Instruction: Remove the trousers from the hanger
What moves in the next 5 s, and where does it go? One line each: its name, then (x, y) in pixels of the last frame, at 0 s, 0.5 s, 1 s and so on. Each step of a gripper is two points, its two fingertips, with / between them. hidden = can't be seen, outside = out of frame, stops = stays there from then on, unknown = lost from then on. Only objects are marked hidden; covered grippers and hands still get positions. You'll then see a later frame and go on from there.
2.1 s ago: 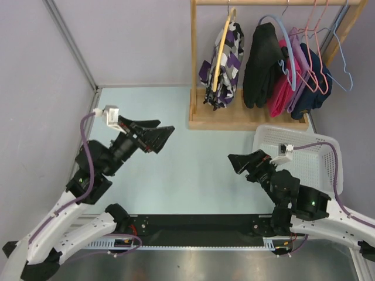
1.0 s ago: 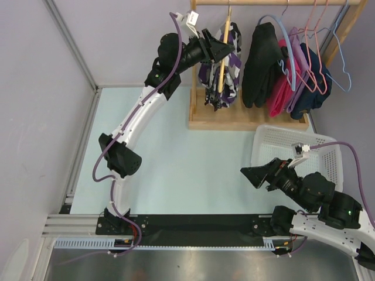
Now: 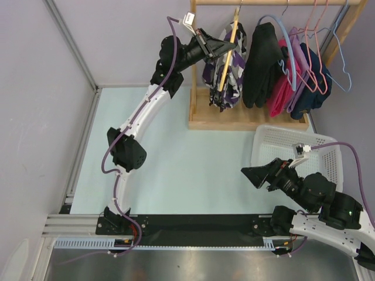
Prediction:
purple camouflage trousers: (226, 67) (219, 70) (216, 100) (185, 123) (166, 131) (165, 141) (157, 143) (162, 142) (156, 137) (157, 135) (161, 137)
yellow hanger: (230, 48) (226, 47) (215, 79) (180, 113) (168, 119) (163, 128) (158, 130) (158, 129) (155, 125) stops
robot's left gripper: (234, 44)/(234, 44) (231, 37)/(231, 37) (219, 75)/(219, 75) (180, 114)/(180, 114) (170, 121)/(170, 121) (166, 127)/(166, 127) (161, 129)/(161, 129) (161, 129)/(161, 129) (157, 126)/(157, 126) (155, 125)/(155, 125) (148, 129)/(148, 129)
robot's right gripper: (242, 168)/(254, 168) (242, 167)/(255, 167) (230, 167)/(248, 165) (215, 172)/(233, 162) (182, 168)/(201, 154) (160, 167)/(178, 152) (157, 158)/(177, 144) (157, 149)/(174, 140) (154, 141)/(169, 136) (158, 136)/(160, 135) (168, 138)/(171, 136)

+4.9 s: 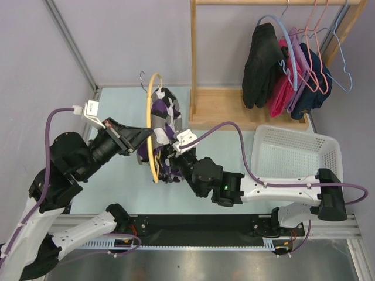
purple camouflage trousers: (162, 136) (160, 138) (164, 136) (164, 136) (163, 133) (166, 127) (180, 115) (224, 121) (282, 140) (320, 134) (290, 153)
yellow hanger: (153, 126) (151, 125) (152, 125) (153, 127) (151, 134) (150, 135) (150, 143) (142, 149) (139, 149) (141, 149) (144, 148)
robot's left gripper: (150, 129)/(150, 129) (145, 127)/(145, 127) (147, 129)/(147, 129) (146, 133)/(146, 133) (148, 139)/(148, 139) (145, 139)/(145, 139) (151, 141)/(151, 141) (142, 155)/(142, 155) (141, 151)/(141, 151) (144, 150)/(144, 150) (146, 149)/(146, 149)
robot's right gripper: (167, 138)/(170, 137) (163, 141)/(166, 139) (163, 141)/(166, 139) (169, 132)/(173, 131) (173, 129)/(178, 127) (179, 115)/(184, 113) (198, 103)/(203, 101) (248, 86)/(253, 86) (295, 108)/(300, 109) (337, 106)/(341, 109) (299, 136)/(302, 138)

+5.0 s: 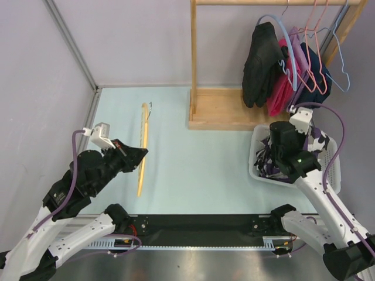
yellow hanger: (144, 148) (147, 147) (149, 146) (149, 146) (149, 146) (150, 146) (154, 138) (171, 126) (205, 89) (208, 54) (203, 42)
robot's left gripper: (146, 149)/(146, 149) (149, 149)/(149, 149) (151, 148)/(151, 148) (151, 147)/(151, 147) (151, 147)/(151, 147) (151, 148)/(151, 148) (150, 146)/(150, 146) (143, 147)/(151, 145) (135, 147)/(143, 145) (130, 151)/(138, 150) (123, 154)/(131, 153)
robot's right gripper: (299, 137)/(302, 138) (279, 148)/(293, 154) (268, 144)/(289, 153) (195, 163)/(209, 156) (151, 179)/(159, 170) (140, 180)/(145, 173) (143, 177)/(143, 177) (154, 169)/(154, 169) (183, 127)/(183, 127) (181, 82)/(182, 82) (176, 65)/(176, 65)

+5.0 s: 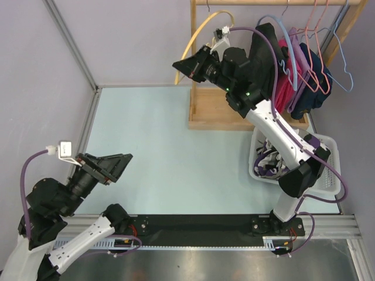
yellow hanger: (203, 42) (195, 45) (197, 43) (201, 43) stops
black trousers: (262, 67) (262, 67) (262, 67) (262, 67) (262, 67) (262, 67) (262, 67) (262, 67) (259, 67) (254, 66) (248, 64)
thick blue hanger: (283, 48) (283, 48) (283, 48) (283, 48) (283, 48) (283, 48) (283, 48) (282, 48) (277, 49) (272, 50) (266, 50)
robot's left gripper: (123, 154)/(131, 153) (117, 154)/(125, 154) (120, 152)/(128, 152) (126, 151)/(135, 150) (135, 153)/(144, 152) (139, 153)/(148, 153) (142, 153)/(151, 153) (143, 153)/(152, 153) (144, 153)/(153, 153) (145, 154)/(154, 154) (143, 155)/(151, 156)
robot's right gripper: (176, 65)/(176, 65) (172, 63)/(172, 63) (169, 70)/(176, 74) (183, 73)/(200, 79) (227, 61)/(250, 63) (286, 44)/(307, 50) (283, 56)/(297, 62) (280, 59)/(287, 63) (279, 59)/(282, 60) (272, 60)/(272, 60) (261, 58)/(261, 59)

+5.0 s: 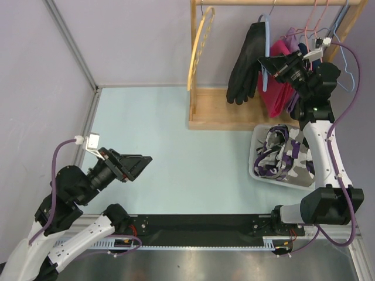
black trousers: (248, 64) (253, 62) (248, 64) (241, 91) (227, 132) (233, 139) (232, 140) (229, 140) (231, 135) (220, 139) (196, 140)
thick blue hanger: (266, 50) (267, 47) (260, 51) (252, 84) (244, 127) (248, 135) (247, 137) (244, 137) (242, 135) (225, 140) (198, 143)
robot's left gripper: (142, 155)/(151, 156) (142, 156)/(150, 157) (142, 156)/(151, 158) (152, 155)/(160, 158) (178, 153)/(181, 157) (208, 157)/(215, 159) (236, 140)/(244, 142) (248, 137)/(257, 137) (250, 135)/(250, 135) (235, 145)/(235, 145) (204, 142)/(204, 142)
robot's right gripper: (261, 58)/(261, 58) (260, 54)/(260, 54) (256, 54)/(256, 55) (248, 100)/(248, 100) (243, 144)/(243, 144) (246, 152)/(246, 152) (247, 154)/(247, 154) (242, 157)/(242, 157) (239, 157)/(239, 157) (244, 157)/(248, 152) (225, 162)/(237, 152)

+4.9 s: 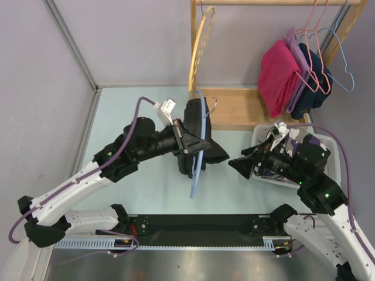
black trousers: (198, 139) (176, 145) (182, 147) (179, 150) (175, 149) (177, 149) (173, 148) (173, 145) (173, 142) (170, 148) (175, 150)
thick blue hanger: (200, 142) (181, 146) (178, 152) (176, 151) (175, 151) (175, 152) (174, 150) (174, 148) (171, 146) (166, 151) (166, 153)
robot's left gripper: (208, 144)/(208, 144) (190, 142)/(190, 142) (186, 149)/(186, 149) (184, 146)/(184, 146) (183, 147)/(183, 147) (183, 148)/(183, 148) (183, 148)/(183, 148) (182, 146)/(182, 146) (179, 144)/(179, 144) (170, 148)/(170, 148) (168, 151)/(168, 151)
robot's right gripper: (229, 161)/(241, 151) (186, 183)/(200, 162) (180, 166)/(196, 149) (185, 179)/(201, 161) (183, 161)/(202, 143) (176, 165)/(192, 147) (174, 159)/(188, 144) (175, 151)/(190, 137) (176, 142)/(178, 141) (176, 146)/(177, 145) (182, 146)/(183, 146)

